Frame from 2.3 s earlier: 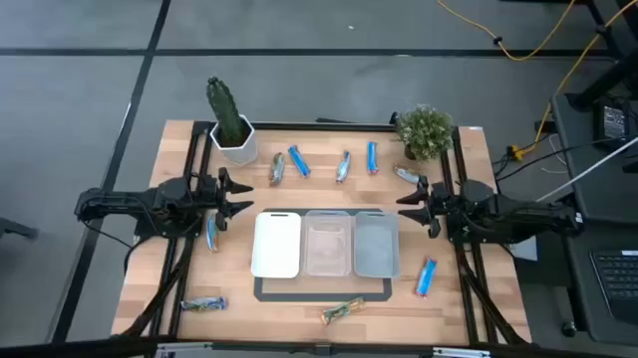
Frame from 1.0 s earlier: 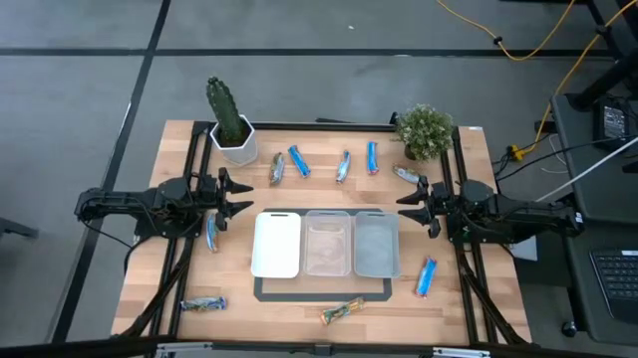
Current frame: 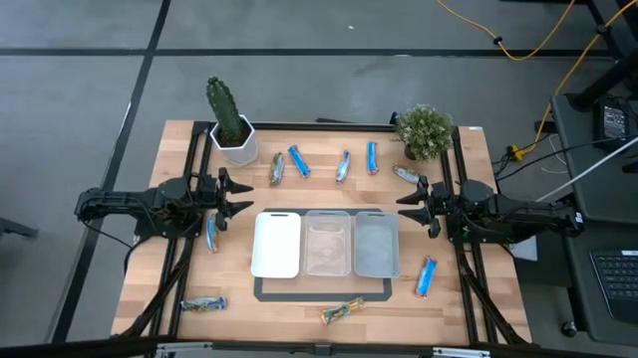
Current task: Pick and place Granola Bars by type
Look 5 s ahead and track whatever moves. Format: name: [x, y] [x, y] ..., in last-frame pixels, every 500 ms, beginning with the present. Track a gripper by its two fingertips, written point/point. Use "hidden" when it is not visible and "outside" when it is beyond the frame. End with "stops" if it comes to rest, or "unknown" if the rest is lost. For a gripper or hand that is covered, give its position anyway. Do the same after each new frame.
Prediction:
robot's left gripper: [254, 190]/[254, 203] [254, 190]/[254, 203] [253, 185]/[254, 197] [247, 171]/[250, 182] [232, 152]/[235, 163] [253, 101]/[262, 114] [268, 127]/[278, 134] [275, 163]/[283, 170] [271, 168]/[284, 179] [271, 172]/[281, 182] [282, 187]/[282, 187]
robot's right gripper: [398, 211]/[396, 202] [398, 211]/[396, 202] [398, 211]/[396, 202] [397, 209]/[396, 201] [397, 198]/[397, 189] stops

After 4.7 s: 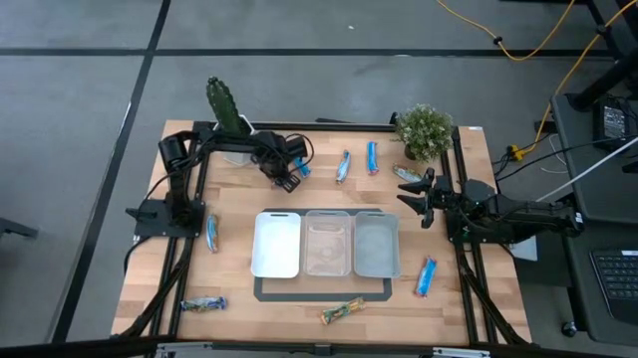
gray and blue granola bar: [277, 168] [294, 169] [282, 162] [277, 200] [280, 229] hidden [283, 262] stops
robot's left gripper: [275, 179]/[280, 183] [288, 179]/[289, 180] [265, 160]/[266, 161] [273, 216]/[273, 217] [280, 235]/[280, 236] [279, 240]/[280, 242] [273, 244]/[280, 254] [255, 283]/[253, 292] [209, 306]/[212, 313] [200, 310]/[204, 318] [206, 298]/[214, 312]

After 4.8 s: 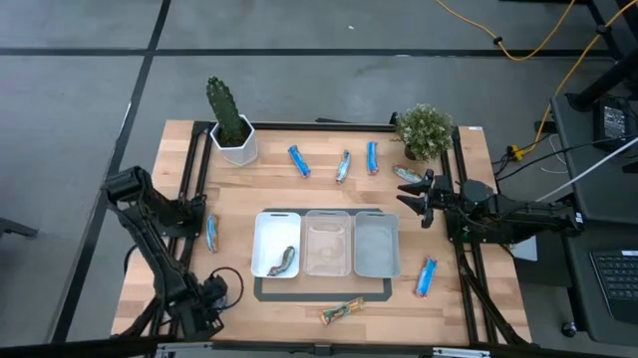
blue patterned granola bar: [203, 303] hidden hidden [248, 255] [285, 212] [313, 198] [326, 228] [335, 248] [338, 257] stops
robot's left gripper: [204, 306]/[210, 318] [208, 300]/[214, 309] [224, 297]/[224, 297] [249, 252]/[249, 252] [266, 207]/[266, 207] [326, 183]/[326, 183] [333, 236]/[333, 236] [337, 245]/[337, 247] [340, 222]/[342, 232] [308, 139]/[313, 149] [297, 117]/[305, 124]

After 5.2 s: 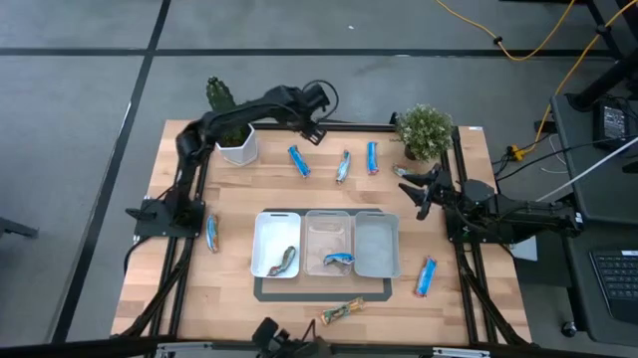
bright blue granola bar: [299, 161] [299, 161] [299, 161] [297, 161] [299, 162] [301, 159] [328, 123] [299, 155] [296, 195] [308, 214] [321, 233]
robot's left gripper: [299, 126]/[307, 132] [300, 141]/[309, 146] [289, 149]/[302, 155] [293, 163]/[306, 169] [301, 169]/[306, 171] [307, 167]/[307, 168] [332, 137]/[332, 138] [305, 167]/[305, 168] [299, 207]/[300, 208] [278, 253]/[278, 254] [312, 249]/[312, 250]
robot's right gripper: [399, 183]/[402, 176] [400, 182]/[403, 174] [402, 178]/[406, 169] [404, 173]/[409, 165] stops

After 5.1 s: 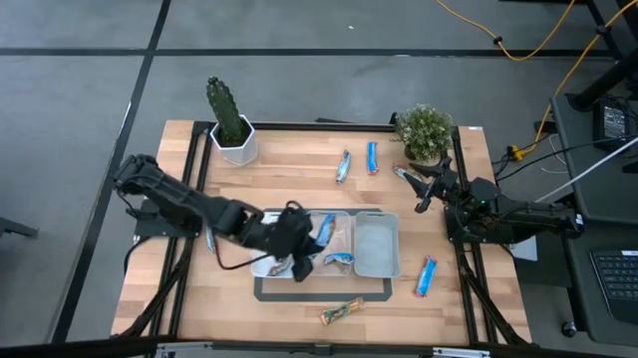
bright blue granola bar: [323, 237] [333, 240] [339, 243] [340, 243] [340, 242] [329, 246] [311, 252] stops
robot's left gripper: [323, 246]/[323, 247] [333, 249]/[334, 249] [337, 257]/[337, 258] [337, 256]/[338, 258] [338, 250]/[339, 256] [337, 246]/[341, 258] [335, 241]/[341, 254] [353, 198]/[359, 214] [338, 125]/[349, 133] [286, 157]/[296, 166] [240, 203]/[253, 209]

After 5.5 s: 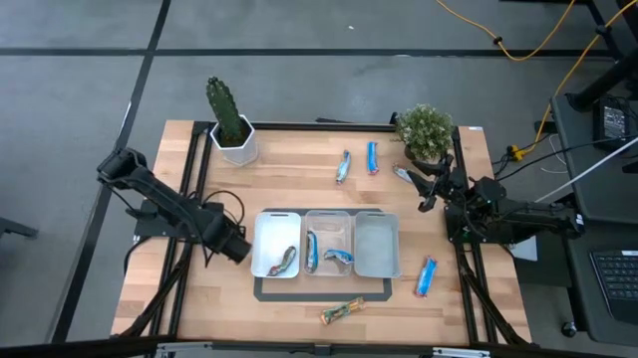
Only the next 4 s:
light blue granola bar: hidden hidden hidden [245, 203] [285, 168] [322, 154] [345, 152] stops
robot's left gripper: [204, 235]/[219, 236] [203, 240]/[217, 240] [213, 243]/[218, 243] [238, 227]/[239, 227] [282, 180]/[283, 181] [331, 159]/[331, 161] [342, 162]/[343, 163] [340, 160]/[340, 162] [340, 156]/[341, 162]
robot's right gripper: [407, 170]/[411, 162] [407, 170]/[411, 163] [407, 171]/[411, 163] [407, 171]/[410, 163] [415, 165]/[419, 155] [388, 159]/[389, 143] [341, 160]/[340, 137] [338, 154]/[337, 146] [346, 149]/[346, 148]

